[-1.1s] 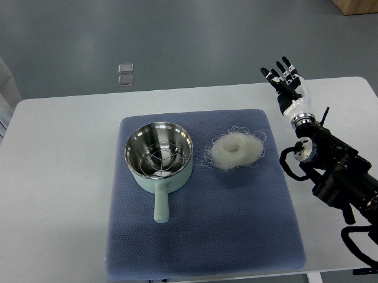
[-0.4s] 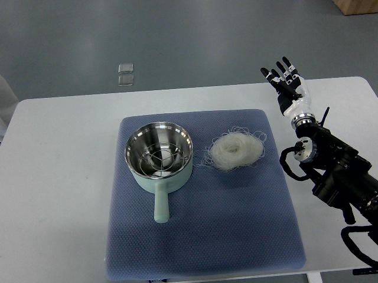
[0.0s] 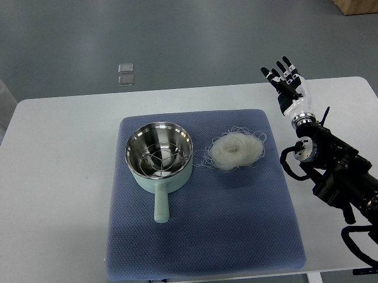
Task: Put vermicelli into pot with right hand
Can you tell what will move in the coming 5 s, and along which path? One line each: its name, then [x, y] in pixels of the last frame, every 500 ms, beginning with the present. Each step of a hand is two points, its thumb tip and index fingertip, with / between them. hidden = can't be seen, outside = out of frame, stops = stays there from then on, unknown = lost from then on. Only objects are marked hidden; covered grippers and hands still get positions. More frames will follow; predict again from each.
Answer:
white vermicelli bundle: [236, 150] [236, 150] [236, 150] [236, 150] [236, 150] [236, 150] [235, 150] [234, 150] [232, 137] [209, 125] [166, 122]
right robot hand: [266, 76]/[283, 57] [266, 75]/[283, 56] [266, 74]/[283, 54] [247, 85]/[254, 46] [248, 137]/[221, 105] [253, 159]/[215, 133] [255, 164]/[218, 140] [250, 161]/[220, 139] [245, 145]/[225, 123] [221, 131]/[202, 107] [181, 126]/[156, 101]

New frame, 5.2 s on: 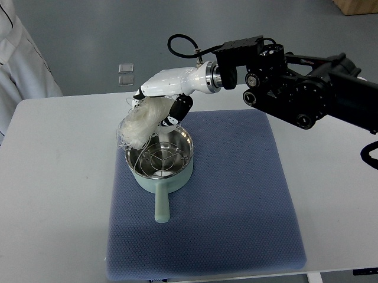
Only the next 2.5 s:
white vermicelli bundle: [146, 120] [155, 140] [162, 150] stops
right robot hand: [162, 124]/[135, 98] [168, 144]/[136, 121] [173, 146]/[136, 121] [188, 124]/[158, 94] [223, 92]/[217, 65] [258, 60]/[275, 37]

